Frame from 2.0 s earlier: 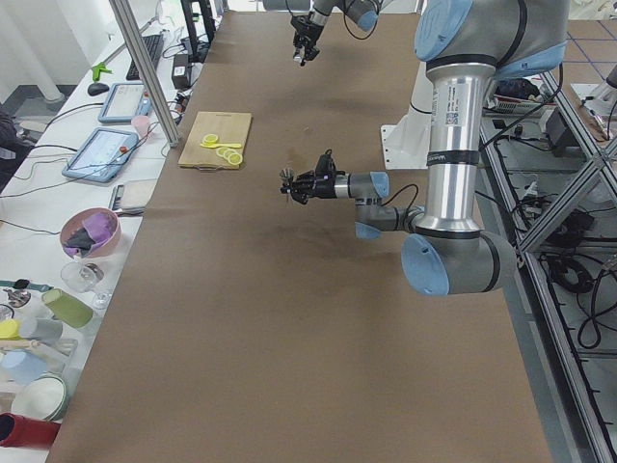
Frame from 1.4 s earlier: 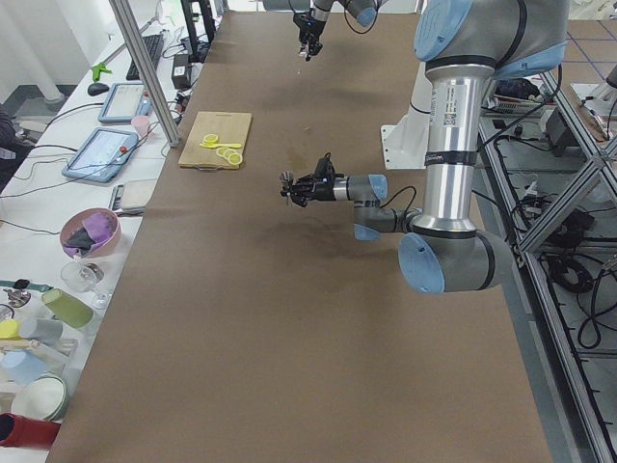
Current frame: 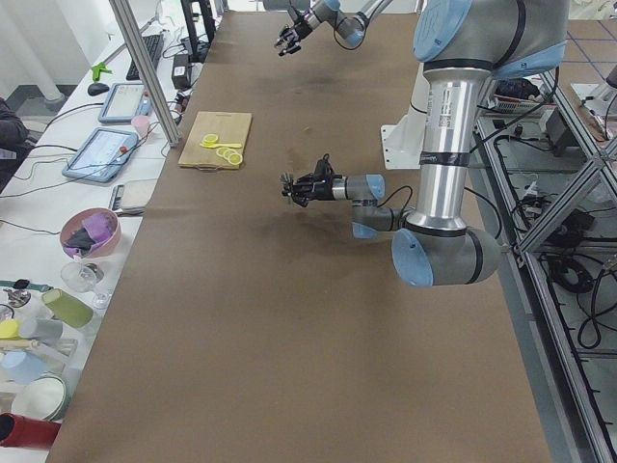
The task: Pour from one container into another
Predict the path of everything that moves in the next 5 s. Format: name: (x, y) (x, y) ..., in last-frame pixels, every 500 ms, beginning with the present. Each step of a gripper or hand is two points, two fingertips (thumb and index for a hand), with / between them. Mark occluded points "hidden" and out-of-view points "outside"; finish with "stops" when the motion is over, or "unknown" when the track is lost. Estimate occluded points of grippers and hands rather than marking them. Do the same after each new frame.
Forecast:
small clear glass: (280, 45) (283, 43) (286, 41) (293, 43) (303, 46) (311, 47) (317, 48) (317, 54) (316, 59) stops
robot's right gripper: (279, 58)/(275, 51) (279, 54)/(276, 47) (284, 51)/(281, 45) (287, 53)/(285, 46) (301, 58)/(299, 51) (311, 58)/(309, 51) (313, 58)/(312, 52) (313, 63)/(312, 58) (312, 70)/(311, 65) (311, 70)/(310, 65) (313, 64)/(312, 53)

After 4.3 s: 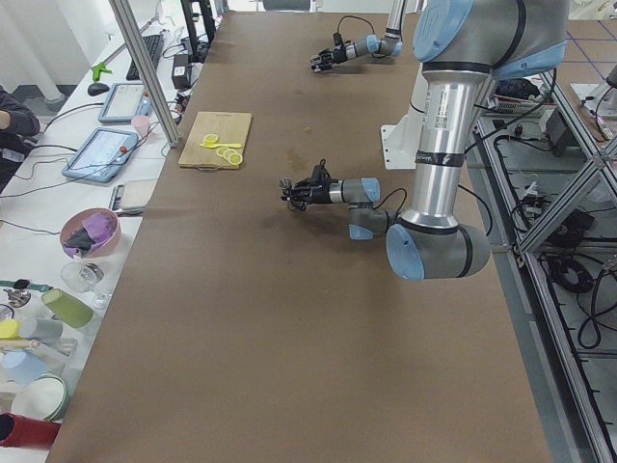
robot's left gripper: (282, 198)/(284, 194) (282, 198)/(284, 194) (282, 200)/(284, 196) (282, 198)/(284, 193) (282, 202)/(288, 186) (283, 202)/(289, 185) (283, 207)/(290, 188) (294, 209)/(300, 190) (313, 201)/(319, 182) (317, 191)/(323, 173) (317, 179)/(323, 160)
robot's right gripper: (311, 71)/(310, 65) (312, 67)/(312, 57) (314, 54)/(313, 44) (313, 52)/(311, 42) (309, 52)/(306, 39) (304, 47)/(302, 35) (305, 45)/(304, 35) (306, 39)/(306, 32) (306, 32)/(306, 26) (308, 28)/(309, 23) (311, 30)/(310, 24)

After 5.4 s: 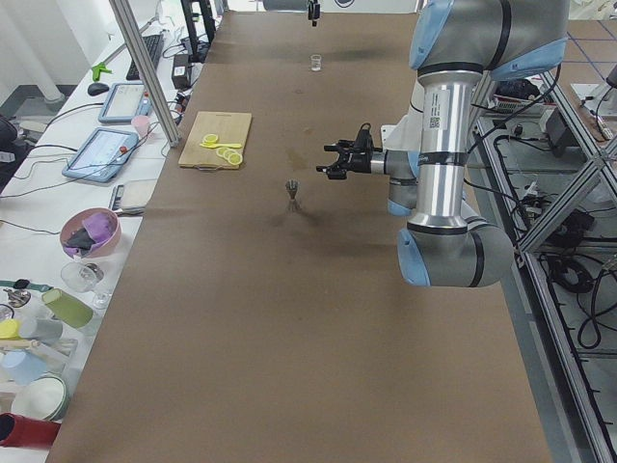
person's hand: outside outside outside outside (36, 137)/(43, 134) (28, 122)/(36, 121) (13, 73)/(20, 77) (20, 89)/(28, 93) (27, 105)/(37, 110) (29, 117)/(41, 118) (27, 127)/(42, 121)
robot's left gripper: (316, 168)/(324, 149) (316, 159)/(324, 140) (317, 159)/(325, 140) (317, 159)/(325, 140) (317, 160)/(325, 141) (318, 160)/(326, 142) (311, 152)/(322, 136) (304, 146)/(316, 133) (296, 148)/(308, 134) (284, 154)/(297, 140) (272, 151)/(285, 136)
robot's right gripper: (314, 30)/(310, 24) (316, 25)/(315, 19) (321, 23)/(322, 16) stops

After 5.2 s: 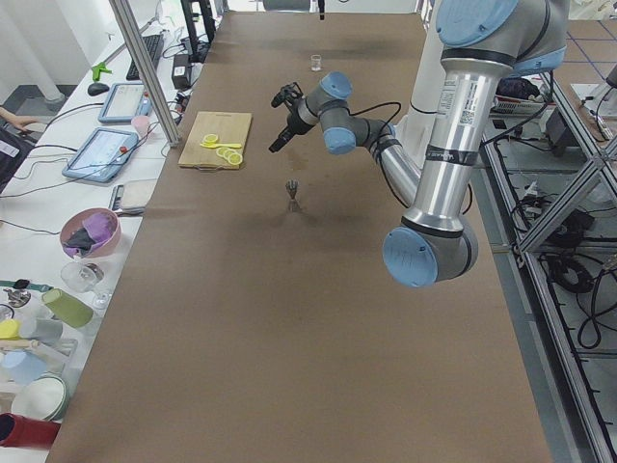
robot's left gripper: (268, 152)/(281, 137) (256, 167)/(268, 149) (247, 192)/(258, 171) (235, 229)/(244, 203) (233, 268)/(245, 239) (262, 330)/(275, 295) (280, 351)/(291, 314) (277, 343)/(286, 306) (270, 334)/(275, 297) (270, 335)/(275, 297) (275, 339)/(279, 301)

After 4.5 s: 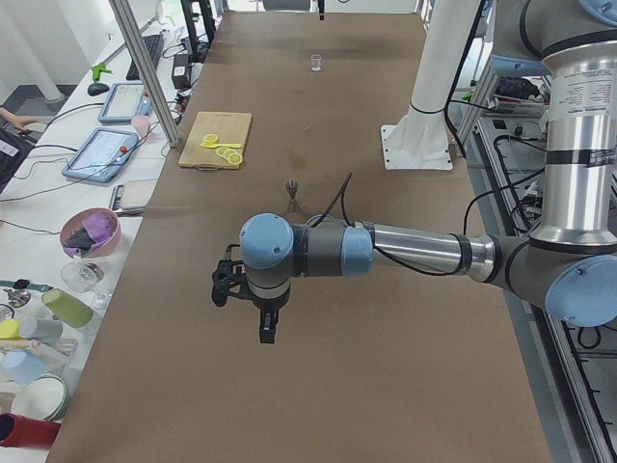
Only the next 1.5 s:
robot's left gripper: (270, 335)/(275, 297) (274, 338)/(279, 300) (280, 345)/(283, 306) (282, 348)/(285, 310)

